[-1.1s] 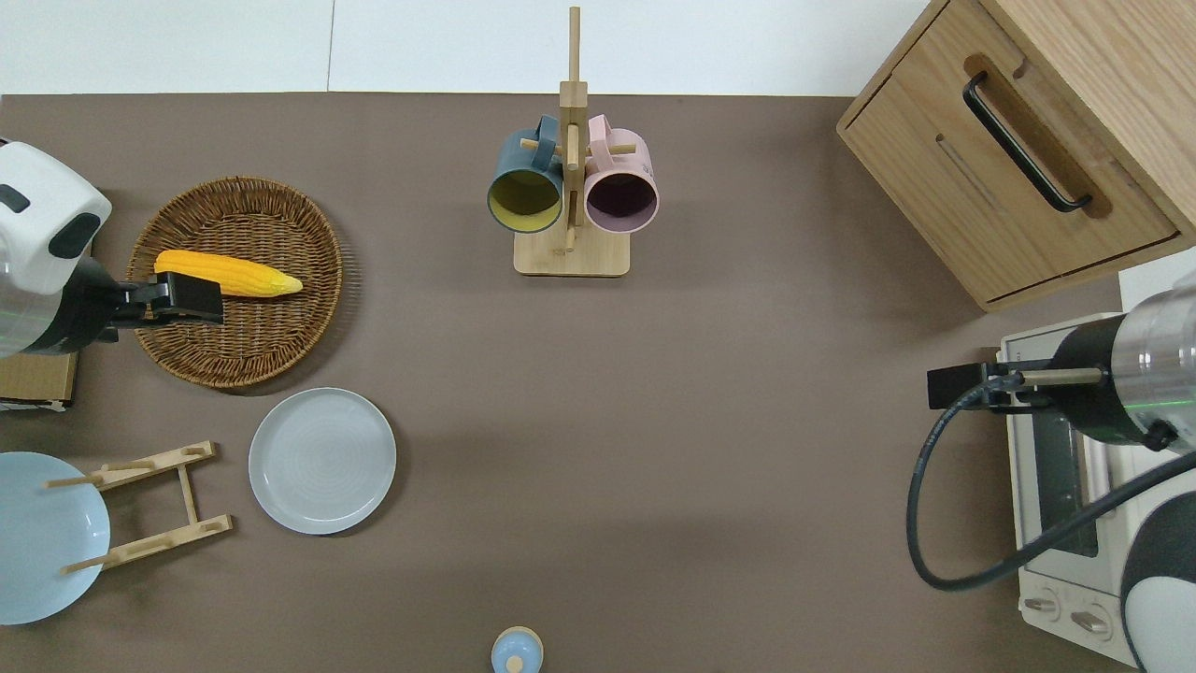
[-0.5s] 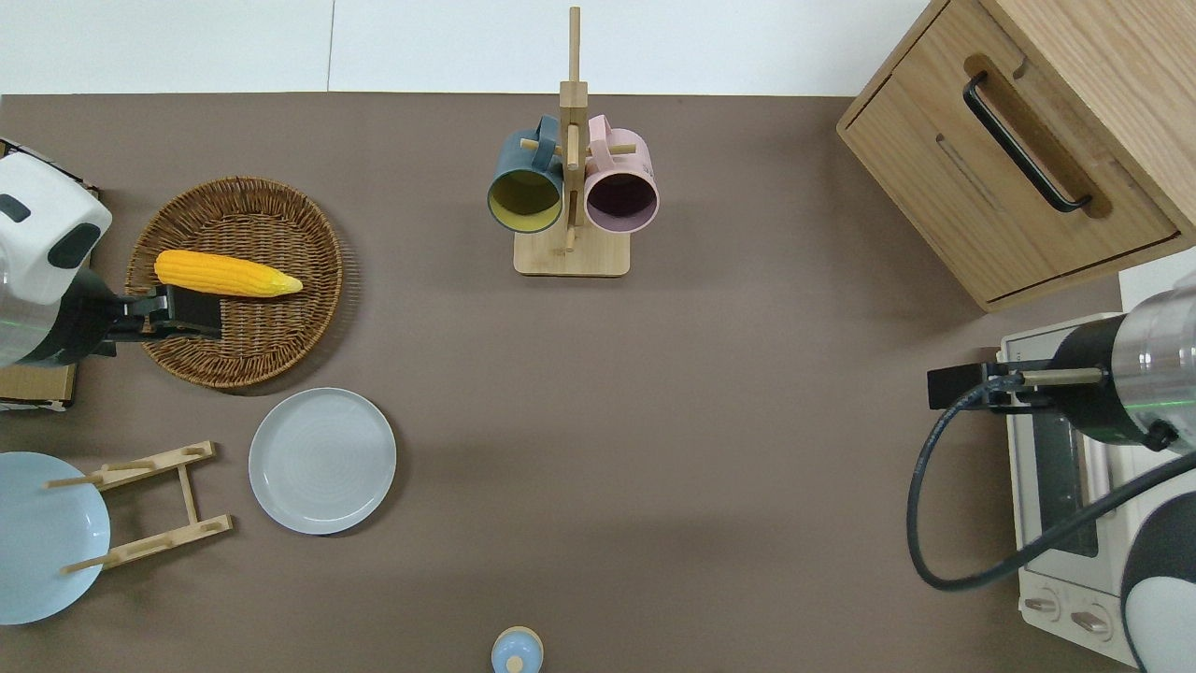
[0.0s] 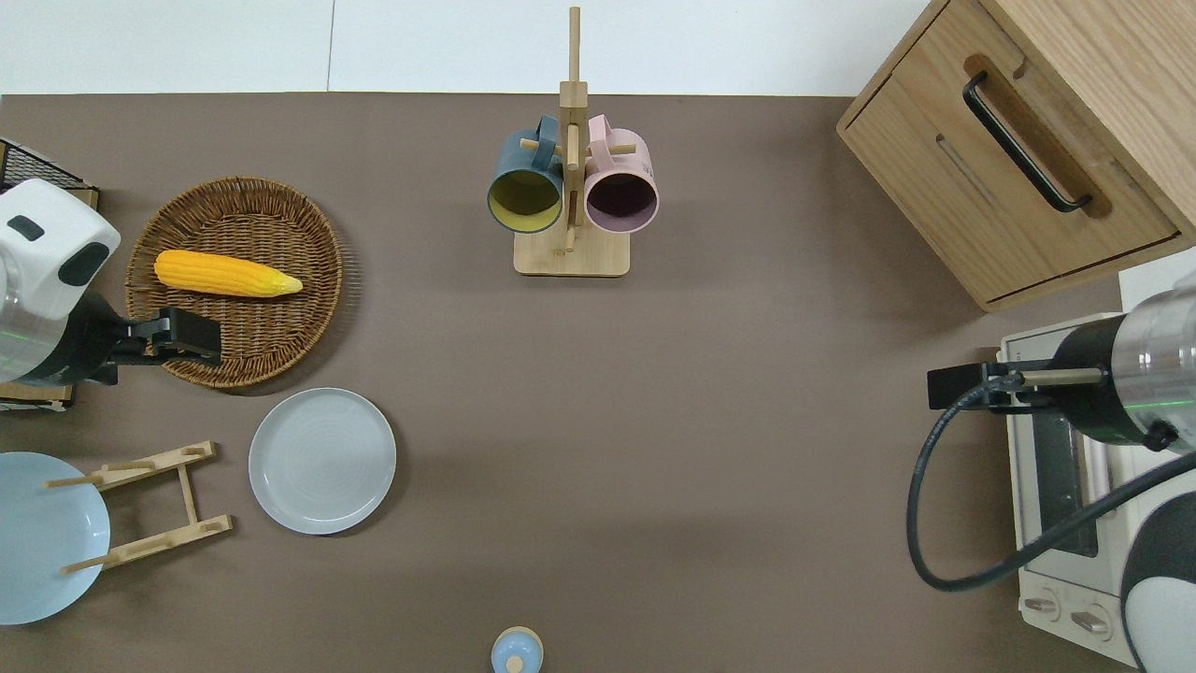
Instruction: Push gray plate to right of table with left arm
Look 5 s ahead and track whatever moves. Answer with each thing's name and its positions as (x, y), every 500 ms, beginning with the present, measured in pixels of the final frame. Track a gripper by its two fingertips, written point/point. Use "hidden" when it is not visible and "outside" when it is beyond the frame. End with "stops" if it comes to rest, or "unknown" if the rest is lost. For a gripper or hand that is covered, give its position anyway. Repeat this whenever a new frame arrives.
robot's left gripper: (213, 354)/(117, 372) (238, 408)/(153, 423) (233, 433)/(159, 447) (258, 457)/(193, 474) (263, 468)/(199, 484) (267, 474)/(204, 490) (282, 484)/(220, 499) (275, 487)/(235, 497) (276, 487)/(254, 493) (267, 487)/(265, 488) (285, 486)/(284, 487)

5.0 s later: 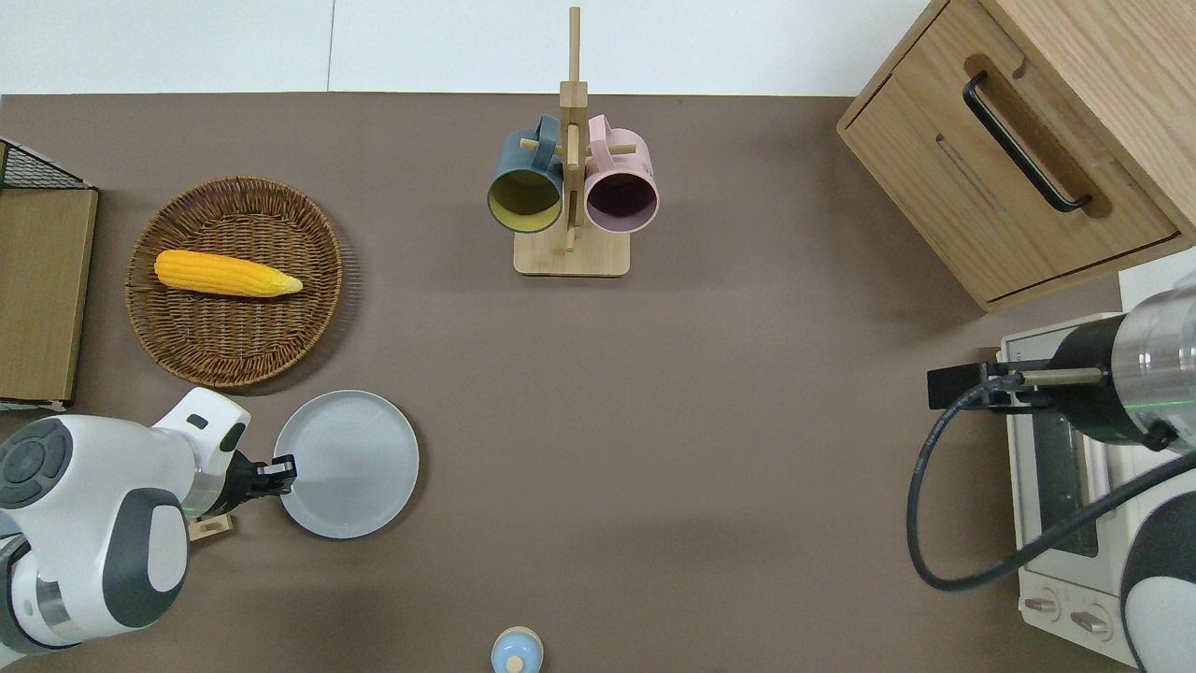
gray plate: (346, 464) (395, 464) (460, 467) (513, 474) (577, 481) (646, 488) (688, 491) (697, 489) stops
robot's left gripper: (285, 486)/(284, 487) (334, 490)/(332, 490) (398, 495)/(396, 496) (458, 505)/(456, 506) (526, 518)/(525, 519) (603, 529)/(601, 530) (641, 532)/(640, 533) (648, 526)/(643, 530) (640, 490)/(593, 535) (432, 428)/(367, 458) (263, 376)/(177, 392)

